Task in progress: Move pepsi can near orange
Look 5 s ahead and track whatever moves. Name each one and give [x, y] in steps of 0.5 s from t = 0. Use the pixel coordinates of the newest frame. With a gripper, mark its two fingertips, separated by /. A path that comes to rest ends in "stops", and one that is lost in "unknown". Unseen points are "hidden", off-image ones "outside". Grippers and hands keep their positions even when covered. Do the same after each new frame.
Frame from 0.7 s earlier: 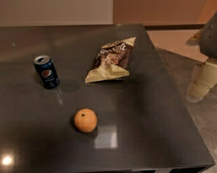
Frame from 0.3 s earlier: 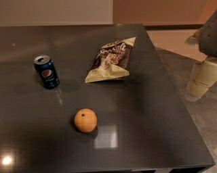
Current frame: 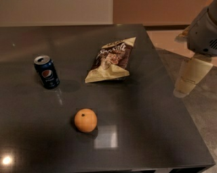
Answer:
robot gripper: [179, 95]/[177, 39] [155, 90]/[154, 38] [130, 86]/[132, 36] [106, 82]/[111, 35] [85, 81]/[92, 35] [68, 81]/[77, 38] [56, 85]/[64, 45] [48, 86]/[58, 47] [41, 85]/[51, 48] [35, 84]/[46, 48] [38, 80]/[45, 56]

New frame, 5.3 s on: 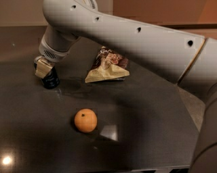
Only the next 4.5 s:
blue pepsi can: [47, 72] [49, 74] [51, 76] [55, 79] [60, 85] [65, 89] [68, 91] [71, 92] [73, 93] [74, 93]
robot gripper: [41, 76]/[45, 63] [43, 78]/[48, 64] [45, 80]/[50, 66] [48, 84]/[53, 69] [55, 90]/[59, 74] [59, 94]/[64, 78] [62, 97]/[67, 81] [65, 98]/[70, 82] [67, 99]/[73, 83] [69, 99]/[74, 83]

